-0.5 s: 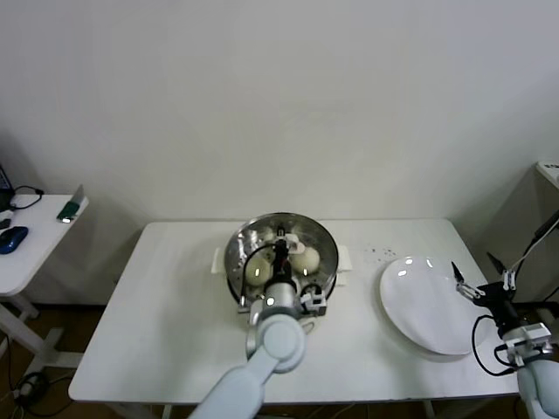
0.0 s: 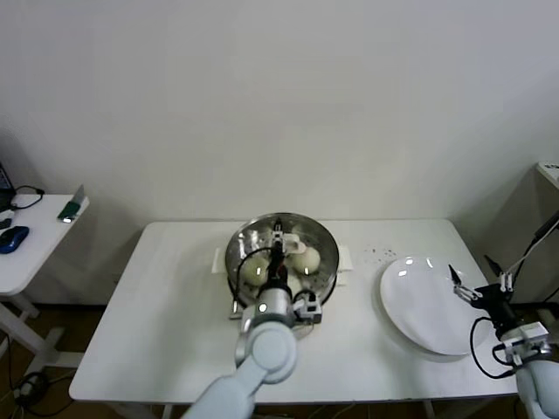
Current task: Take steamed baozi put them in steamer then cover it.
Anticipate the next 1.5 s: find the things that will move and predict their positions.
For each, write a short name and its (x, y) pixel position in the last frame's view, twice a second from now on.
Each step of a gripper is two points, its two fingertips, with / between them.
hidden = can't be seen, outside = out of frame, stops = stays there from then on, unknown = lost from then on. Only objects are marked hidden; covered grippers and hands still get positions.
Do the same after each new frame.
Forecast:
robot's left gripper: (278, 220)/(279, 236) (274, 224)/(278, 250) (211, 234)/(231, 259) (153, 252)/(191, 264)
robot's right gripper: (487, 258)/(450, 266) (485, 261)/(448, 268) (480, 263)/(444, 271) (465, 268)/(430, 275)

